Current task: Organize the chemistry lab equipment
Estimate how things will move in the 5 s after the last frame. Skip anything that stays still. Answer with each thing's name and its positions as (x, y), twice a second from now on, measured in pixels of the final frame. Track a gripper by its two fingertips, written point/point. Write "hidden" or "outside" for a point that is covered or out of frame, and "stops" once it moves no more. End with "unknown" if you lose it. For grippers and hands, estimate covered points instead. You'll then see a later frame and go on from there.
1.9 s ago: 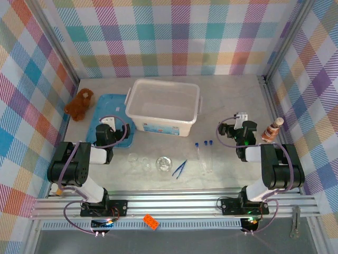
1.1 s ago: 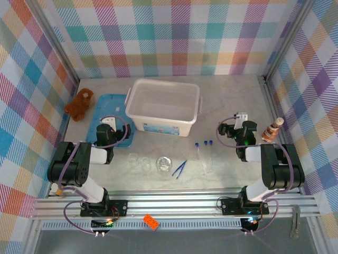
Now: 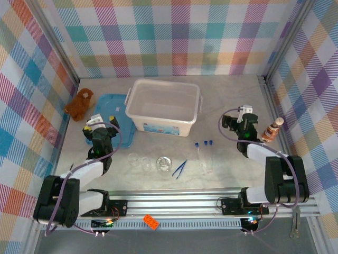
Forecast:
blue-capped test tube: (211, 157) (211, 157) (211, 157) (211, 157) (211, 157) (212, 156) (213, 156) (214, 156) (218, 151) (224, 142) (222, 135)
robot's left gripper: (91, 124)/(110, 118) (90, 128)/(107, 118) (113, 129)/(130, 125) (142, 136)/(156, 138) (154, 137)/(168, 141) (158, 138)/(170, 142) (158, 138)/(170, 142) (159, 139)/(172, 143) (170, 141)/(182, 147) (177, 143)/(189, 149) (187, 144)/(198, 149)
robot's right gripper: (227, 116)/(245, 118) (240, 114)/(256, 125) (215, 131)/(234, 135) (211, 147)/(223, 148) (211, 148)/(219, 148) (210, 147)/(216, 147) (212, 147)/(217, 148) (214, 147)/(218, 147) (219, 143)/(220, 143) (226, 131)/(227, 131) (227, 122)/(228, 123)

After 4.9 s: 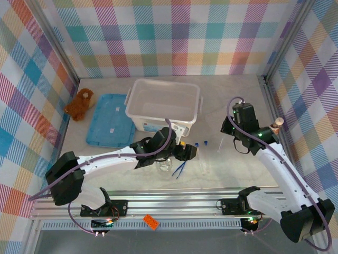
blue-capped test tube: (223, 136) (218, 133) (212, 133) (207, 132) (205, 131) (203, 130) (201, 133) (199, 136) stops
robot's left gripper: (185, 144)/(196, 150) (197, 144)/(206, 147) (204, 144)/(212, 146) (209, 146)/(211, 146) (209, 146)/(210, 147) (199, 145)/(200, 146) (193, 150)/(194, 151) (192, 150)/(194, 151) (192, 151)/(193, 152) (191, 150)/(192, 151) (188, 146)/(193, 151)
robot's right gripper: (227, 122)/(229, 123) (221, 121)/(223, 122) (214, 122)/(215, 123) (210, 122)/(211, 122) (208, 122)/(214, 124) (211, 116)/(220, 119) (203, 125)/(211, 128) (200, 127)/(207, 130) (200, 129)/(204, 130) stops

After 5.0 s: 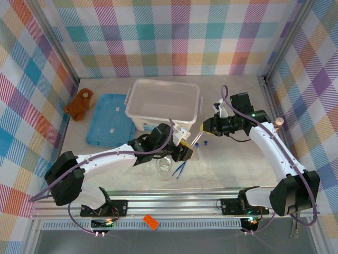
blue-capped test tube: (198, 138) (203, 133) (212, 125) (212, 118) (213, 112) (212, 108) stops
robot's left gripper: (187, 146)/(193, 151) (175, 135)/(189, 144) (169, 135)/(184, 143) (163, 137)/(179, 145) (160, 139)/(177, 147) (159, 139)/(176, 147) (159, 139)/(175, 147) (157, 140)/(174, 147) (157, 140)/(174, 147) (163, 144)/(179, 152) (168, 146)/(181, 154)
robot's right gripper: (201, 129)/(203, 130) (209, 122)/(211, 122) (218, 111)/(221, 111) (219, 101)/(222, 101) (217, 99)/(220, 99) (214, 100)/(217, 101) (213, 100)/(216, 100) (210, 102)/(216, 103) (210, 99)/(218, 100) (214, 100)/(223, 101) (208, 137)/(215, 137)

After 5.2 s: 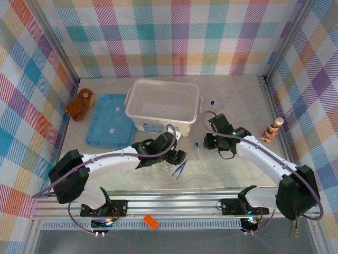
blue-capped test tube: (207, 157) (207, 157) (207, 157) (208, 155) (209, 152) (210, 149) (208, 147) (205, 144) (202, 141) (199, 137) (193, 138)
robot's left gripper: (169, 146)/(182, 154) (170, 145)/(183, 153) (168, 146)/(182, 154) (168, 146)/(182, 154) (167, 146)/(182, 154) (175, 148)/(189, 155) (194, 150)/(205, 154) (202, 150)/(209, 152) (205, 151)/(207, 151) (199, 150)/(200, 151) (190, 150)/(192, 151)
robot's right gripper: (206, 143)/(213, 144) (204, 149)/(209, 149) (203, 148)/(208, 148) (205, 148)/(209, 149) (206, 148)/(209, 148) (211, 136)/(215, 136) (209, 130)/(212, 131) (203, 130)/(207, 131) (204, 128)/(207, 129) (206, 124)/(219, 127) (197, 126)/(208, 127)

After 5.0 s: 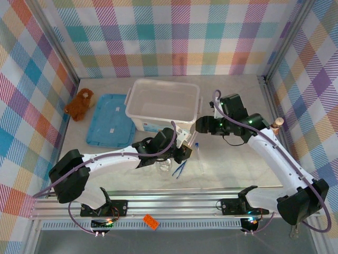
blue-capped test tube: (193, 138) (192, 139) (197, 138) (202, 136) (212, 128) (218, 117) hidden hidden hidden hidden (221, 105)
robot's left gripper: (190, 150)/(192, 151) (190, 150)/(191, 151) (187, 149)/(192, 153) (184, 144)/(192, 151) (182, 145)/(190, 151) (178, 147)/(186, 153) (175, 148)/(183, 153) (174, 148)/(182, 154) (173, 148)/(182, 154) (173, 148)/(182, 154) (179, 150)/(188, 156)
robot's right gripper: (197, 126)/(208, 127) (192, 130)/(198, 131) (193, 130)/(196, 130) (204, 125)/(206, 125) (220, 114)/(223, 115) (224, 105)/(228, 106) (223, 100)/(227, 100) (221, 100)/(225, 101) (221, 101)/(224, 102) (221, 100)/(226, 101) (227, 97)/(234, 99)

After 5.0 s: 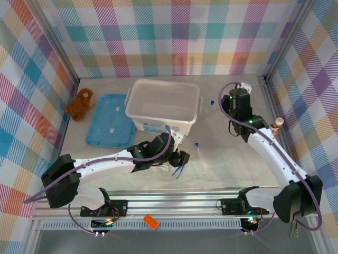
blue-capped test tube: (200, 159) (200, 159) (200, 159) (200, 159) (200, 159) (200, 159) (202, 156) (206, 149) (203, 145) (201, 144) (200, 142)
robot's left gripper: (179, 150)/(188, 156) (182, 154)/(190, 159) (179, 153)/(188, 158) (175, 152)/(184, 155) (174, 153)/(183, 157) (174, 153)/(183, 157) (177, 152)/(186, 156) (190, 151)/(198, 154) (198, 152)/(205, 154) (200, 153)/(204, 154) (201, 154)/(203, 155)
robot's right gripper: (227, 98)/(234, 101) (210, 130)/(218, 131) (200, 146)/(208, 146) (196, 153)/(204, 152) (197, 151)/(202, 151) (198, 151)/(202, 151) (202, 147)/(204, 147) (208, 137)/(210, 137) (203, 134)/(206, 134) stops

